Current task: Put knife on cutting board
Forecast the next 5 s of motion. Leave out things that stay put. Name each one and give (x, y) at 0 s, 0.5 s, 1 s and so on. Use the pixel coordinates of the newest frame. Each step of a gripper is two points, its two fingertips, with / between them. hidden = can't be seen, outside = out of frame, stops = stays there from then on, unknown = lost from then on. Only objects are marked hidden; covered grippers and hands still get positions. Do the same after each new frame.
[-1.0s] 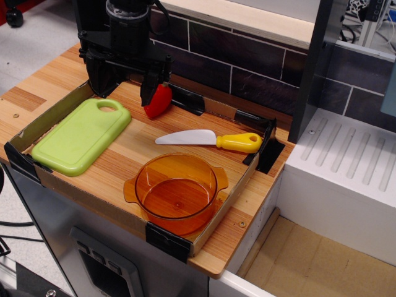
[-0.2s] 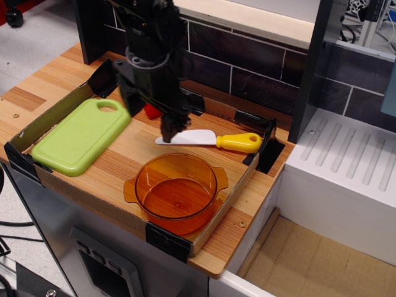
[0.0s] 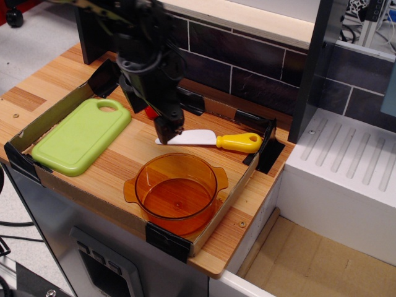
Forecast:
toy knife with yellow handle: (210, 140) (210, 140) (210, 140) (210, 140) (210, 140) (210, 141) (210, 142) (207, 133) (188, 103) (125, 97) (92, 113)
black robot gripper: (136, 113)/(163, 144) (148, 95)/(175, 126) (184, 80)/(205, 116) (199, 99)/(215, 133) (213, 121)/(226, 155) (226, 129)/(235, 159) (238, 136)/(244, 162) (235, 130)/(240, 149) (213, 98)/(220, 117) (154, 87)/(163, 107) (117, 98)/(130, 115)

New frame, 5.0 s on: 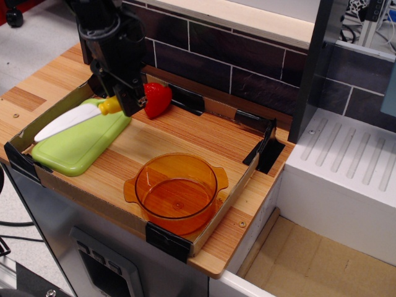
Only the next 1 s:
toy knife with yellow handle: (92, 113) (89, 123) (86, 134)
black robot gripper: (117, 98)/(130, 115) (112, 107)/(126, 124) (106, 116)/(123, 134)

